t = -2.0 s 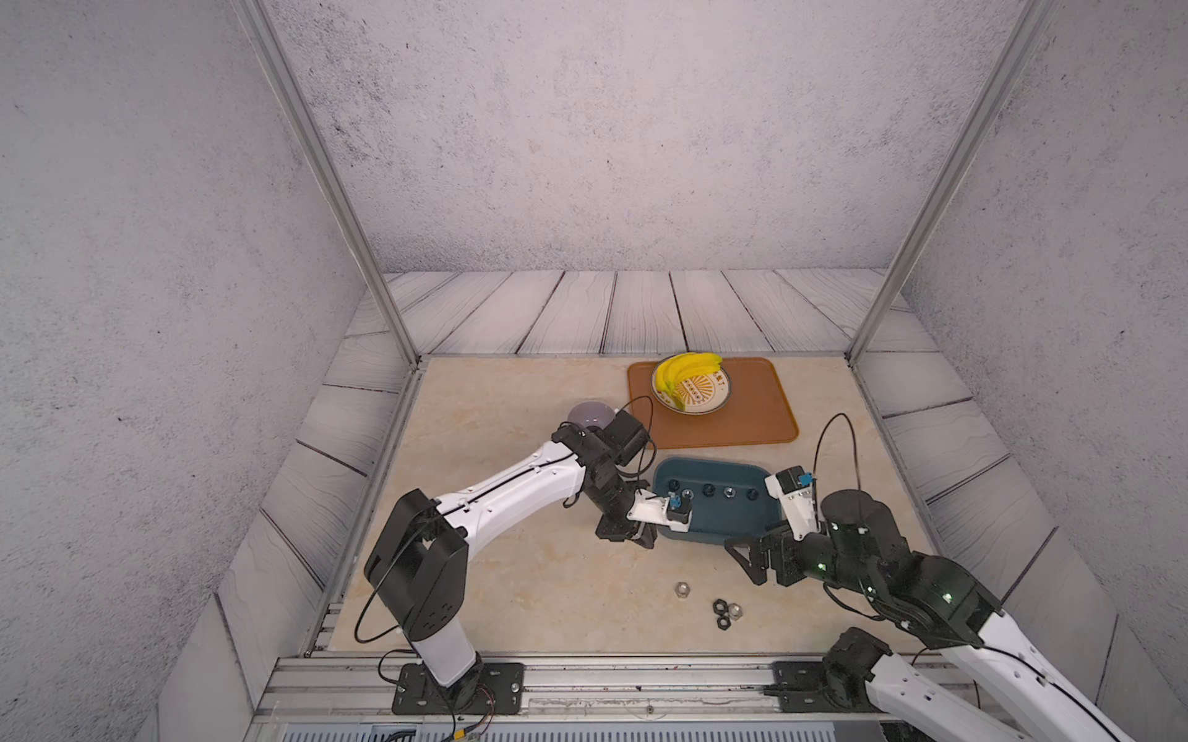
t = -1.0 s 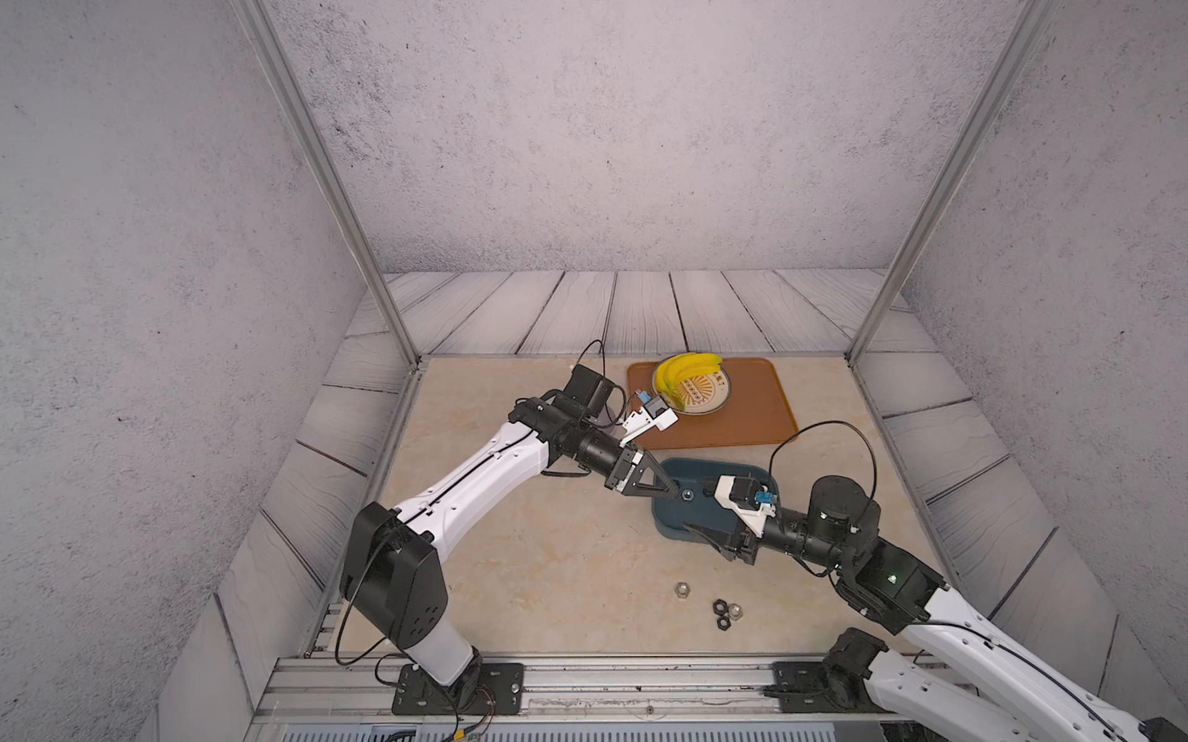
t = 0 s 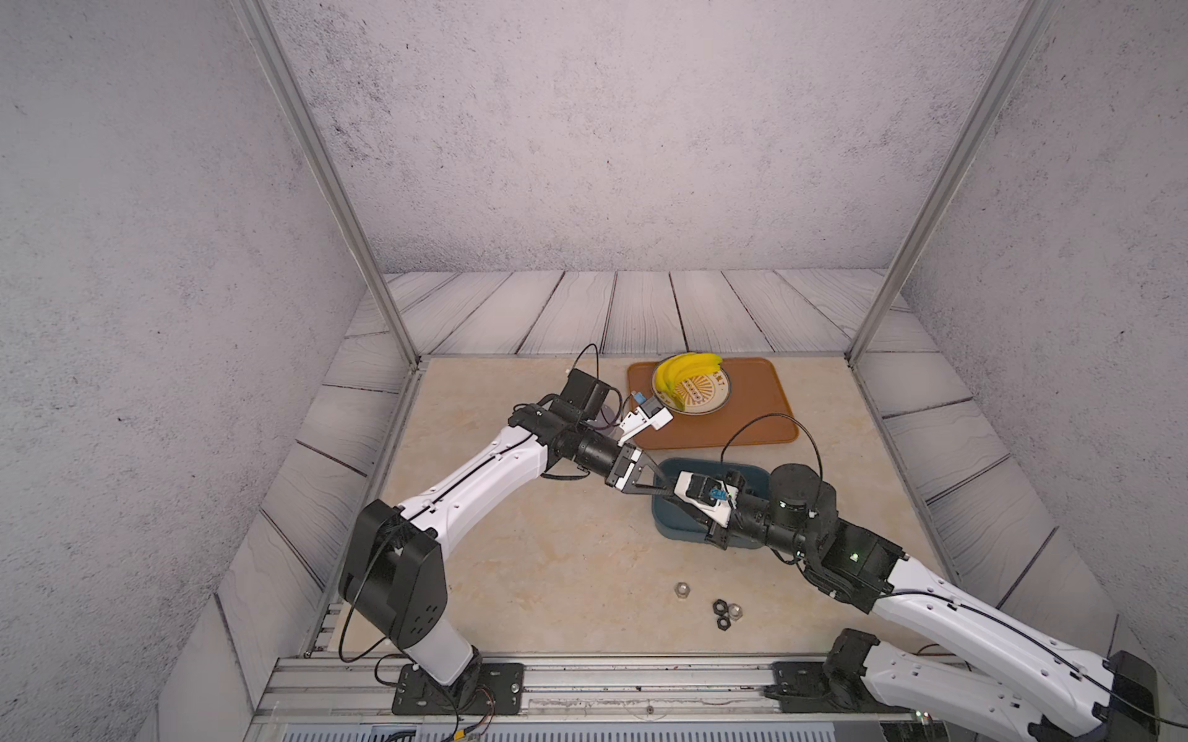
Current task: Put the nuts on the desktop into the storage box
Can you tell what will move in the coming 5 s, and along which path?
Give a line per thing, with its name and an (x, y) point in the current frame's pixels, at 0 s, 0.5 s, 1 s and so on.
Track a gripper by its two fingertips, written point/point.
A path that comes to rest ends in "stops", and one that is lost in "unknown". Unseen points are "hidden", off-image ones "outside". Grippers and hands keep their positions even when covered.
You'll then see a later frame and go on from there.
robot's left gripper: (673, 489)/(675, 490) (649, 471)/(656, 476) (604, 462)/(615, 472) (568, 479)/(583, 495) (553, 473)/(569, 488) (554, 474)/(570, 488) (556, 475)/(570, 490) (559, 476)/(572, 493) (576, 482)/(590, 515) (568, 509)/(577, 553) (568, 542)/(568, 592)
robot's right gripper: (665, 495)/(670, 482) (667, 491)/(672, 480) (680, 487)/(688, 480) (700, 488)/(709, 484) (690, 482)/(699, 479) (691, 482)/(702, 478) (689, 481)/(705, 477) (688, 479)/(726, 471) (716, 519)/(766, 515) (699, 575)/(746, 562) (676, 592)/(716, 576)

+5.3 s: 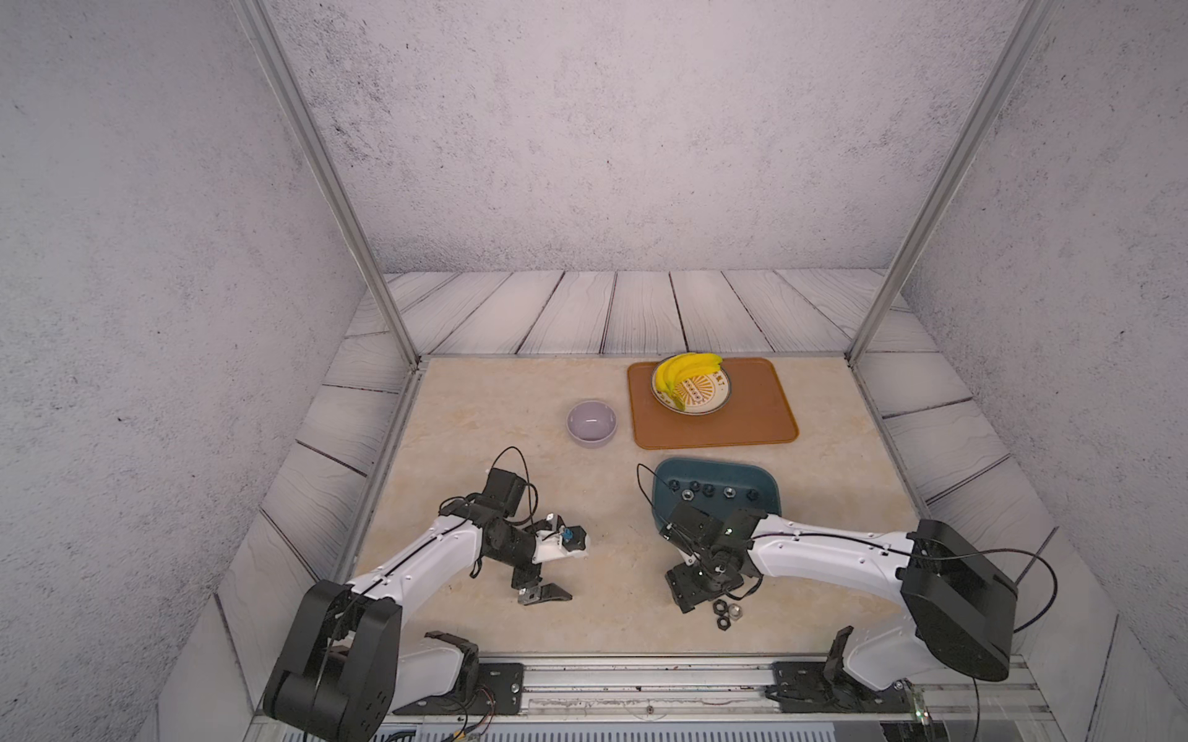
teal storage box: (716, 501) (716, 501) (716, 501) (716, 501) (718, 506) (722, 519) stops
black nut: (696, 486) (696, 486) (696, 486) (696, 486) (700, 490) (710, 499) (716, 505) (716, 506) hidden (716, 506) (716, 506)

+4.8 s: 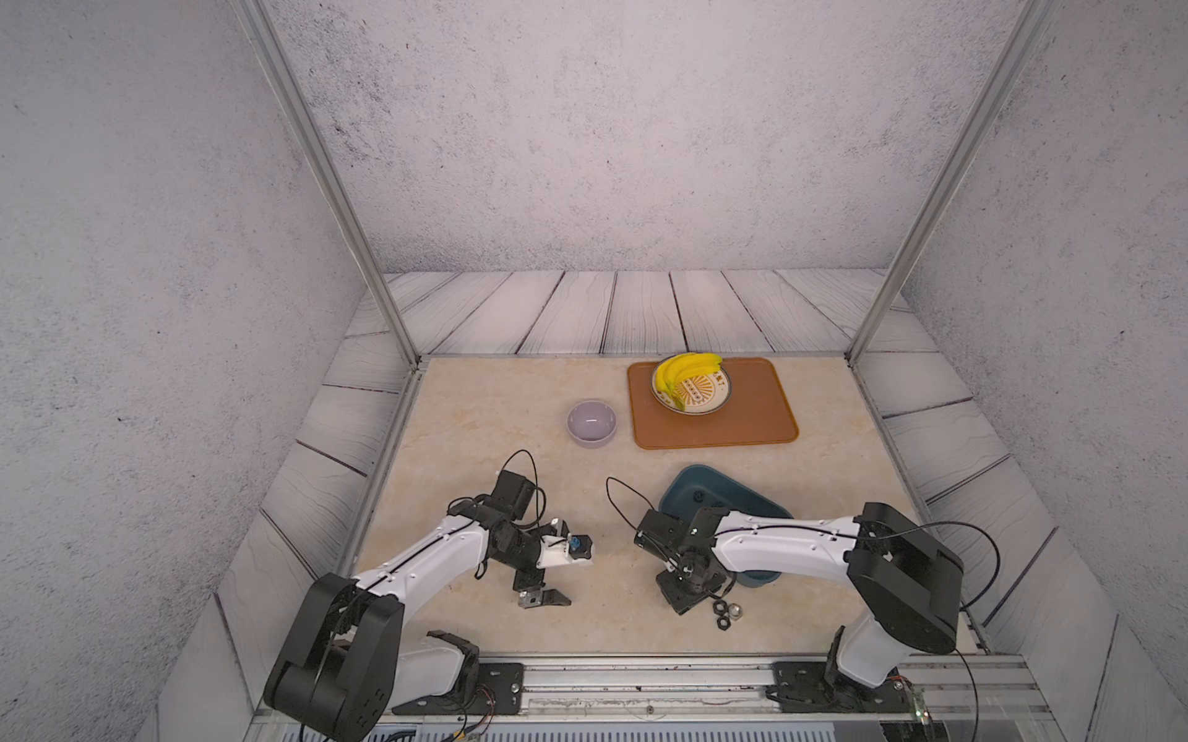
robot's left gripper: (575, 552)/(569, 603) (575, 552)/(568, 604) (574, 553)/(568, 604) (574, 554)/(568, 605) (577, 555)/(570, 606) (603, 497)/(597, 548) (634, 481)/(629, 528) (668, 499)/(658, 543) (665, 505)/(656, 548) stops
robot's right gripper: (674, 603)/(693, 591) (675, 601)/(693, 590) (673, 598)/(691, 587) (675, 597)/(688, 589) (663, 568)/(676, 560) (679, 541)/(693, 533) (737, 524)/(752, 520) (744, 524)/(758, 522) (739, 524)/(755, 523) (739, 523)/(760, 521) (746, 537)/(770, 537)

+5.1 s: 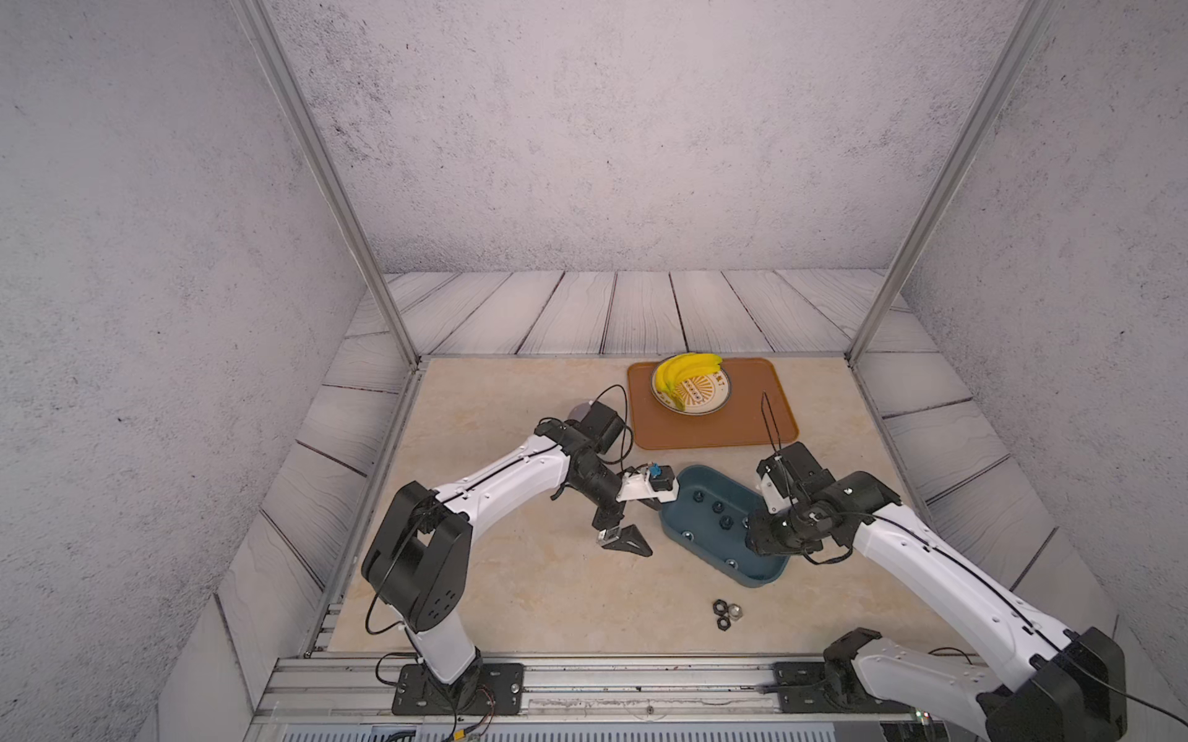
robot's left gripper: (660, 509)/(650, 554) (649, 525)/(637, 570) (632, 537)/(620, 583) (624, 537)/(613, 584) (623, 536)/(613, 583) (623, 536)/(613, 583) (623, 535)/(613, 582) (625, 529)/(614, 577) (633, 496)/(621, 546) (626, 471)/(622, 520) (629, 459)/(629, 505)
robot's right gripper: (746, 543)/(769, 543) (729, 584)/(754, 580) (720, 614)/(750, 606) (711, 618)/(741, 610) (686, 613)/(714, 603) (697, 627)/(720, 616) (707, 626)/(721, 619) (696, 602)/(708, 596) (688, 561)/(701, 555) (702, 572)/(715, 566) (710, 553)/(724, 548)

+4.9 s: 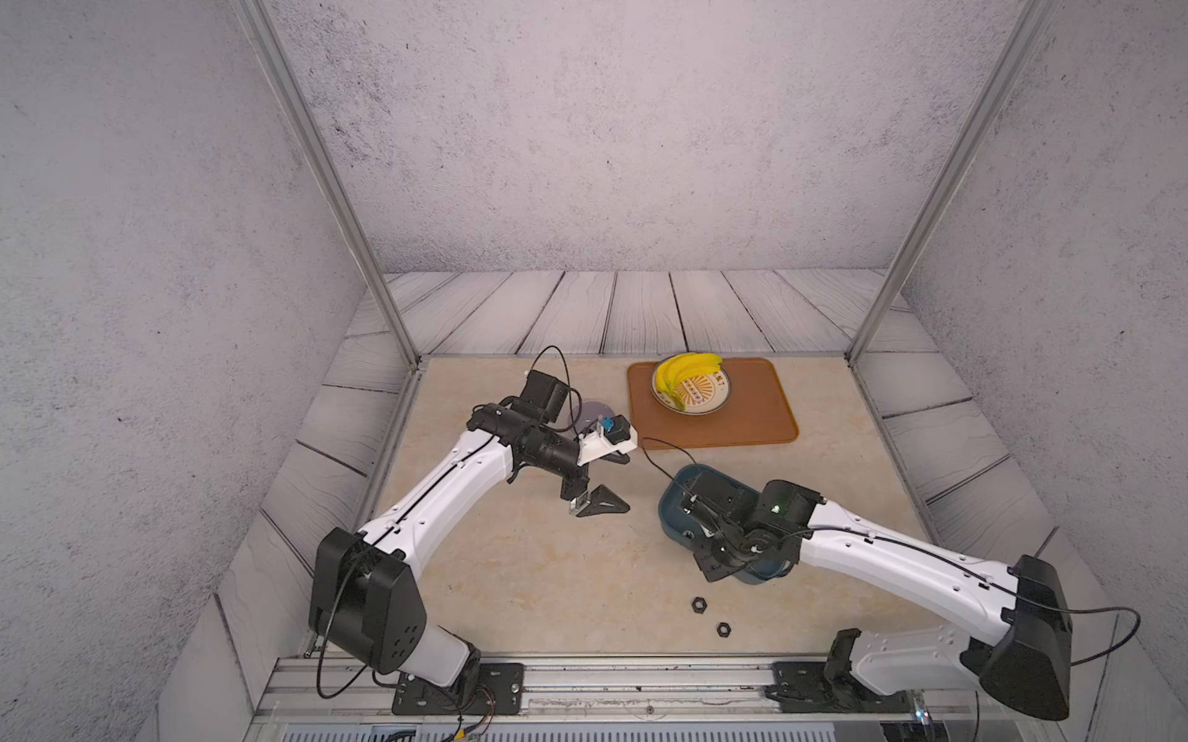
robot's left gripper: (627, 461)/(627, 508) (636, 458)/(638, 503) (664, 482)/(662, 527) (678, 493)/(677, 535) (677, 497)/(677, 539) (678, 498)/(678, 540) (680, 507)/(675, 551) (702, 557)/(678, 605) (708, 581)/(682, 623) (704, 598)/(684, 626) (708, 596)/(690, 622)
robot's right gripper: (704, 561)/(717, 555) (732, 541)/(745, 538) (741, 537)/(754, 535) (745, 544)/(758, 543) (749, 541)/(762, 541) (747, 540)/(767, 539) (744, 522)/(776, 522) (747, 562)/(798, 564) (747, 609)/(796, 625) (749, 598)/(799, 616) (754, 588)/(805, 605)

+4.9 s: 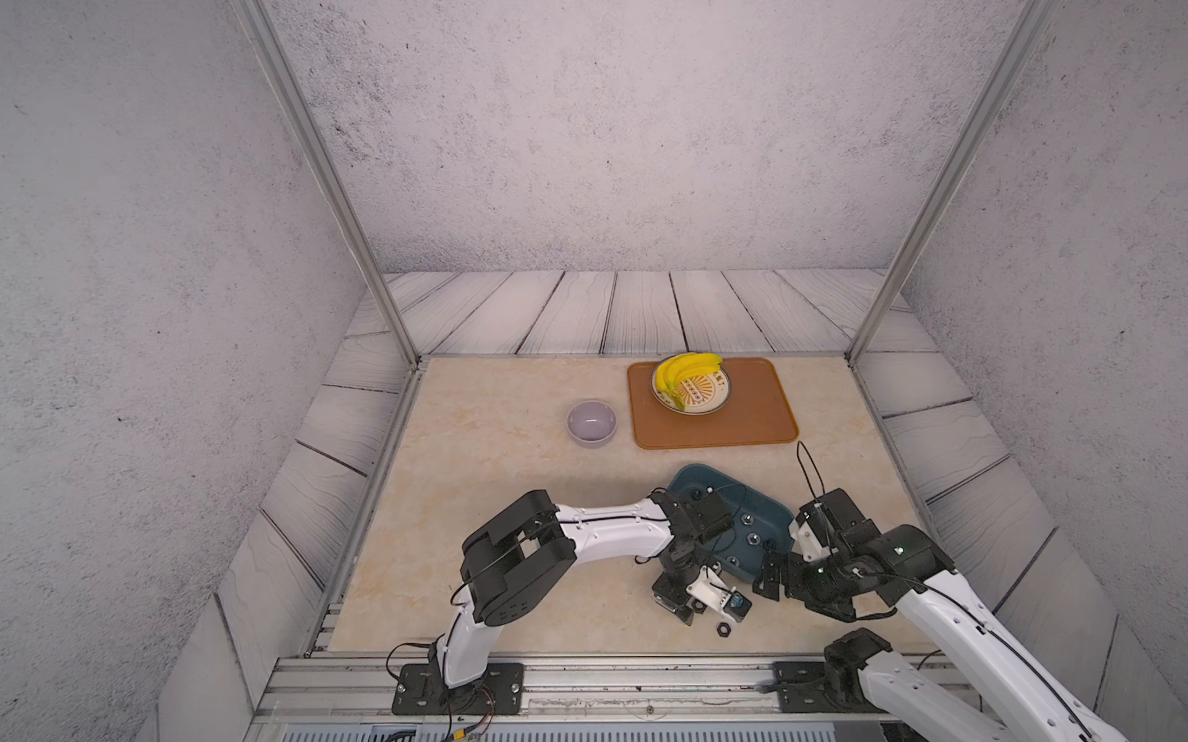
black nut: (698, 605) hidden (698, 608) (700, 600) (702, 592) (702, 539) (702, 515) stops
robot's left gripper: (708, 595)/(689, 623) (708, 604)/(697, 620) (702, 605)/(693, 618) (698, 605)/(690, 616) (706, 586)/(698, 597) (713, 531)/(707, 544) (705, 509)/(701, 520) (704, 508)/(701, 519) (703, 507)/(700, 518) (703, 508)/(699, 524) (705, 503)/(699, 531)
robot's right gripper: (754, 588)/(805, 605) (754, 587)/(805, 604) (755, 587)/(807, 604) (755, 587)/(807, 604) (758, 570)/(809, 585) (771, 537)/(821, 552) (757, 526)/(805, 540) (757, 525)/(805, 539) (773, 520)/(821, 537) (754, 531)/(798, 547) (746, 534)/(789, 548)

